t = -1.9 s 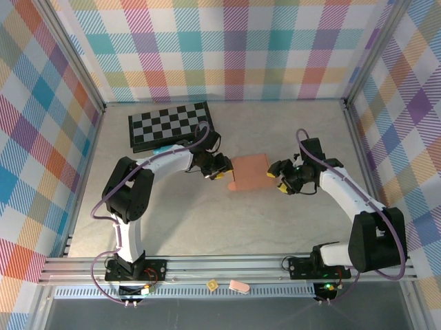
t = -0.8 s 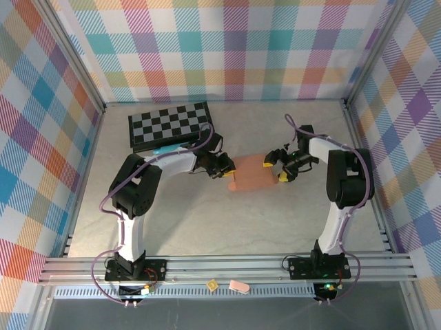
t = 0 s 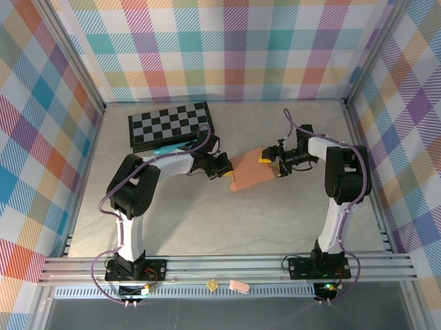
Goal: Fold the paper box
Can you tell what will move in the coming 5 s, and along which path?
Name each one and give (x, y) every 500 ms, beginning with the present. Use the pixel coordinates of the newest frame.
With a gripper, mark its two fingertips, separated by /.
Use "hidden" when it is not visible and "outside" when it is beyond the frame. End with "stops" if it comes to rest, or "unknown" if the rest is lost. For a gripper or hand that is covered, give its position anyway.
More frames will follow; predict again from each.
salmon paper box: (252, 169) (249, 166) (251, 174) (254, 181) (254, 180) (252, 178) stops
robot's left gripper: (231, 172)/(231, 171) (222, 165)/(228, 162) (238, 163)/(244, 168) (237, 176)/(242, 189) (236, 174)/(242, 184) (235, 169)/(241, 175) (237, 169)/(241, 172) (236, 170)/(241, 174) stops
robot's right gripper: (259, 161)/(266, 171) (258, 159)/(262, 167) (260, 171)/(264, 181) (263, 176)/(267, 186) (263, 175)/(267, 185) (262, 173)/(265, 183) (262, 171)/(265, 183) (263, 166)/(268, 183) (277, 140)/(285, 159) (278, 159)/(289, 161) (272, 163)/(280, 161)

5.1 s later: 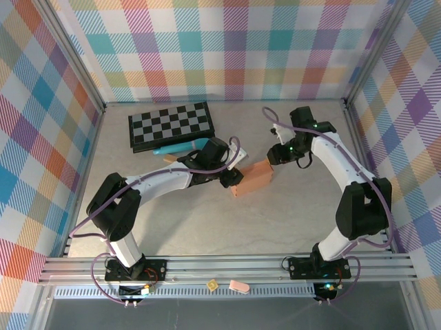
robot's left gripper: (237, 171)/(241, 177) (237, 172)/(241, 177) (237, 172)/(241, 177) (236, 171)/(241, 176) (235, 170)/(241, 177) (232, 168)/(240, 176) (231, 168)/(239, 175) (225, 161)/(234, 168) (219, 158)/(225, 161) (222, 168)/(227, 170) (223, 167)/(227, 169)
robot's right gripper: (270, 161)/(277, 158) (270, 164)/(280, 159) (269, 165)/(275, 161) (270, 164)/(275, 162) (271, 164)/(272, 163) (271, 164)/(272, 164) (271, 168)/(271, 168) stops

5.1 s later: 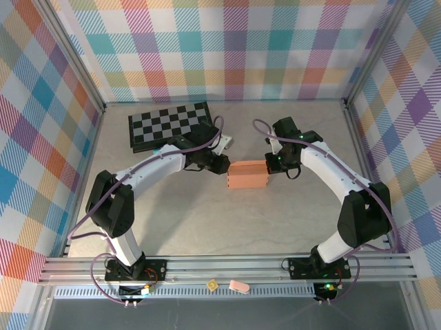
robot's right gripper: (271, 169)/(271, 169) (270, 169)/(270, 169) (270, 168)/(270, 168) (269, 167)/(269, 167) (269, 168)/(270, 168) (270, 171)/(270, 171) (267, 173)/(272, 173) (262, 161)/(278, 170) (263, 161)/(269, 181) (268, 162)/(271, 177) (268, 166)/(270, 176)

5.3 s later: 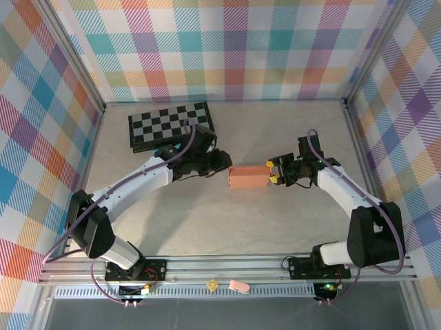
robot's left gripper: (222, 167)/(229, 164) (224, 178)/(228, 165) (232, 181)/(234, 169) (232, 178)/(233, 169) (232, 178)/(233, 170) (233, 179)/(234, 171) (233, 181)/(234, 174) (229, 184)/(231, 173) (229, 184)/(232, 175) (230, 183)/(233, 176) (227, 173)/(237, 153)
robot's right gripper: (268, 166)/(270, 176) (268, 166)/(270, 176) (268, 166)/(270, 176) (268, 166)/(270, 177) (268, 166)/(272, 180) (270, 171)/(273, 182) (270, 175)/(273, 184) (270, 175)/(273, 184) (270, 175)/(273, 183) (271, 175)/(274, 184) (263, 167)/(270, 188)

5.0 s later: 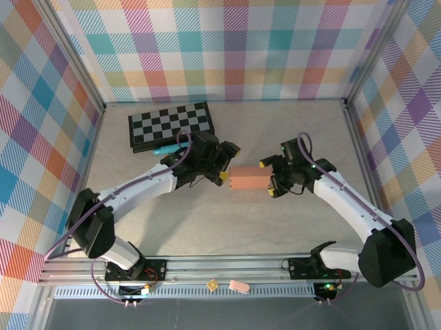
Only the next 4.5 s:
robot's left gripper: (227, 173)/(237, 153) (196, 157)/(212, 146) (189, 163)/(207, 156) (190, 164)/(208, 158) (191, 163)/(208, 155) (178, 163)/(199, 153) (138, 165)/(165, 159) (138, 168)/(161, 164) (141, 169)/(163, 167) (140, 164)/(163, 162)
robot's right gripper: (263, 167)/(270, 188) (252, 163)/(254, 185) (245, 163)/(248, 177) (244, 169)/(247, 179) (250, 173)/(258, 193) (293, 152)/(311, 171) (301, 179)/(328, 182) (300, 176)/(325, 177) (300, 162)/(323, 162) (294, 164)/(315, 164)

